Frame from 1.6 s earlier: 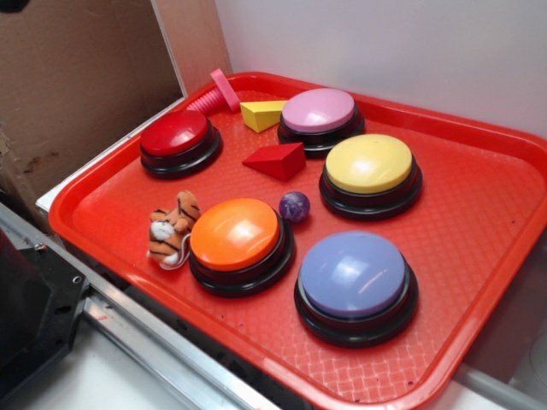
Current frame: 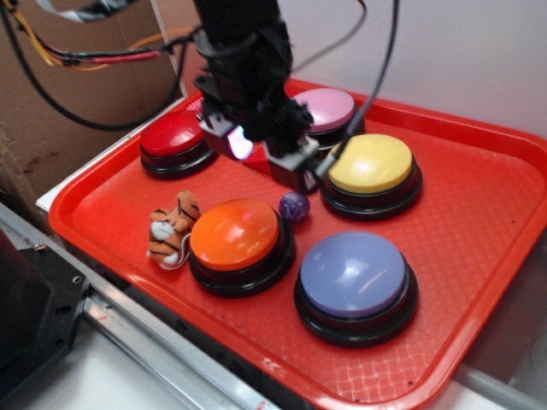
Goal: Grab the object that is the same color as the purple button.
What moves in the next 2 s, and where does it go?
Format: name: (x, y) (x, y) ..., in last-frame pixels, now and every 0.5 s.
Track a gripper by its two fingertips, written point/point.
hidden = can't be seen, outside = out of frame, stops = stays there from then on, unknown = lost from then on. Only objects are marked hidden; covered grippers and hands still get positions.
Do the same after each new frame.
purple marbled ball: (294, 207) (300, 210) (306, 214) (272, 184) (217, 138)
robot's right gripper: (246, 151)/(301, 172) (261, 181)/(315, 205) (276, 194)/(328, 218) (282, 197)/(317, 212) (210, 130)/(247, 141)

